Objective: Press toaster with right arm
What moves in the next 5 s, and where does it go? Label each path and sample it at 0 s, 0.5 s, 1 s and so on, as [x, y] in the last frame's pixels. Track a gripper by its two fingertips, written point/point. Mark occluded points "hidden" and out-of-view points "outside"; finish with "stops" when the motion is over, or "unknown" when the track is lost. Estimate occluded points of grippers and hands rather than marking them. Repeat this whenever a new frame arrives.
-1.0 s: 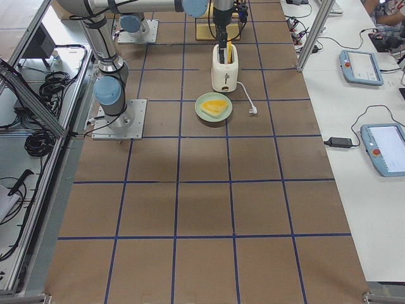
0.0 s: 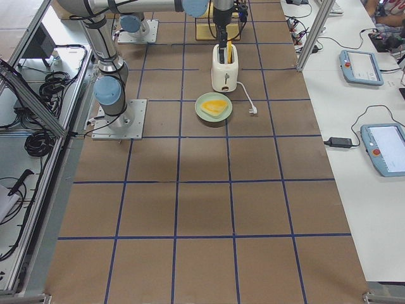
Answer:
black robot gripper: [222, 48]/[222, 47] [223, 48]/[223, 47] [223, 48]/[223, 47] [223, 48]/[223, 47] [222, 49]/[223, 48] [223, 59]/[224, 59] [226, 70]/[227, 70] [227, 75]/[228, 75] [227, 79]/[228, 79] [227, 83]/[229, 83] [228, 83]/[229, 83]

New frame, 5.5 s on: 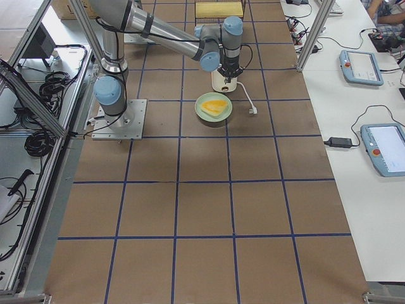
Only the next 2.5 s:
black robot gripper: [228, 82]/[229, 82] [229, 67]/[230, 67] [229, 51]/[231, 51] [228, 45]/[229, 44] [225, 48]/[226, 47] [223, 50]/[223, 49]

